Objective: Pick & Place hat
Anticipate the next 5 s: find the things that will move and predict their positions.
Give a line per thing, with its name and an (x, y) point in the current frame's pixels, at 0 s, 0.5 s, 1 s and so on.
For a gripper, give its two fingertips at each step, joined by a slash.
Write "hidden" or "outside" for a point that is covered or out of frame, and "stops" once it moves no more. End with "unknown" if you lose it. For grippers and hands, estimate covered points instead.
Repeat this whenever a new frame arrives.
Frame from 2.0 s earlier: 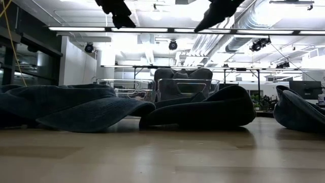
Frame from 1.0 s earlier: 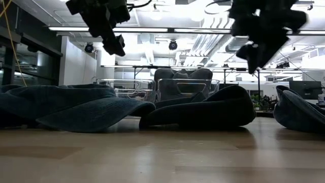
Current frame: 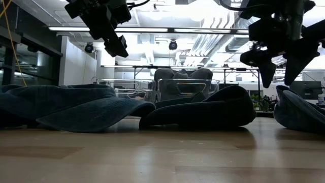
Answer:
blue denim cap: (303, 112) (303, 112) (303, 112) (303, 112) (304, 113) (298, 110) (272, 85) (240, 44) (219, 13) (218, 4) hidden
robot's left gripper: (126, 56)/(117, 40) (126, 56)/(117, 40) (126, 56)/(117, 40) (126, 56)/(117, 40) (126, 56)/(117, 40) (126, 56)/(118, 40) (132, 51)/(127, 33) (144, 36)/(140, 13) (157, 15)/outside (162, 10)/outside (174, 13)/outside
robot's right gripper: (288, 85)/(268, 88) (293, 94)/(271, 97) (297, 92)/(275, 97) (296, 93)/(279, 96) (290, 94)/(289, 94) (280, 83)/(280, 83) (265, 39)/(264, 39) (252, 1)/(252, 1) outside outside outside

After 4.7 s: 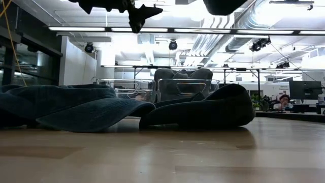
blue denim cap: (218, 1) hidden hidden hidden hidden hidden hidden hidden (198, 1) (213, 7) (188, 24)
robot's left gripper: (162, 9)/outside (184, 2)/outside outside outside outside outside outside outside outside outside (190, 13)/(190, 13)

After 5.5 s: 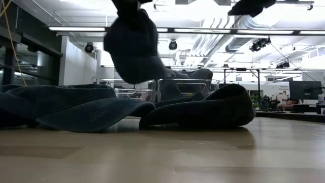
blue denim cap: (134, 48) (132, 56) (131, 65) (134, 74) (134, 80) (134, 85) (135, 86) stops
robot's left gripper: (144, 32)/(144, 32) (132, 32)/(132, 32) (133, 53)/(133, 53) (136, 63)/(136, 63) (136, 72)/(136, 72) (138, 76)/(138, 76) (137, 76)/(135, 77) (137, 67)/(136, 70) (140, 58)/(141, 59) (147, 53)/(146, 52) (148, 41)/(146, 38)
robot's right gripper: (234, 9)/(229, 14) (229, 46)/(226, 47) (229, 47)/(226, 49) (229, 47)/(227, 49) (229, 47)/(227, 49) (229, 47)/(227, 49) (229, 46)/(227, 49) (231, 48)/(228, 51) (235, 52)/(231, 55) (255, 71)/(243, 74) (268, 103)/(251, 98)

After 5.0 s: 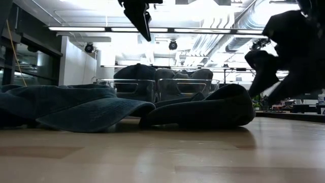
dark green cap: (206, 108) (205, 109) (207, 95) (209, 79) (206, 62) (181, 47) (156, 32) (145, 25) (144, 25) (143, 25) (142, 27)
robot's left gripper: (148, 41)/(146, 38) (146, 40)/(143, 37) (144, 41)/(141, 38) (142, 38)/(141, 34) (131, 13)/(129, 6) outside outside outside outside outside outside
robot's right gripper: (268, 103)/(251, 98) (254, 116)/(234, 106) (248, 114)/(239, 110) (243, 83)/(243, 83) outside outside outside outside stops

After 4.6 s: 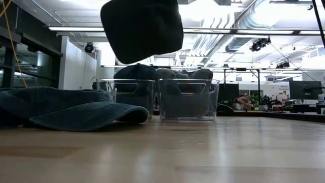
dark green cap: (142, 25) (142, 28) (140, 26) (142, 20) (143, 14) (139, 19) (136, 28) (135, 33) (134, 36) (134, 40) (135, 41)
robot's left gripper: outside outside outside outside outside outside outside (122, 11)/(122, 11) (124, 16)/(124, 16) (125, 18)/(125, 17) (128, 22)/(127, 21)
robot's right gripper: outside outside outside (210, 4)/(205, 11) (191, 3)/(188, 11) (186, 4)/(183, 11) (175, 10)/(172, 16) (165, 14)/(162, 21) (160, 19)/(157, 26) (157, 21)/(153, 30) (156, 15)/(150, 24)

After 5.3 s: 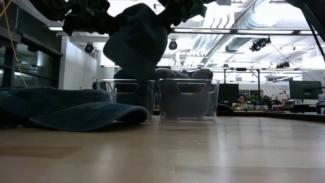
dark green cap: (136, 41) (133, 41) (130, 42) (132, 46) (139, 55) (132, 65) (132, 77) (132, 82) stops
robot's left gripper: (128, 23)/(127, 23) (128, 26)/(127, 24) (122, 25)/(121, 23) (122, 28)/(119, 20) (117, 19)/(113, 5) (106, 11)/outside (98, 6)/outside (96, 8)/outside (93, 10)/outside (91, 14)/outside (89, 19)/outside
robot's right gripper: (153, 18)/(151, 21) (151, 25)/(151, 26) (148, 23)/(148, 23) (147, 23)/(147, 23) (149, 28)/(149, 28) (141, 29)/(141, 29) (136, 54)/(136, 54) (136, 68)/(136, 68) (135, 57)/(136, 58) (143, 49)/(142, 49) (166, 52)/(161, 53)

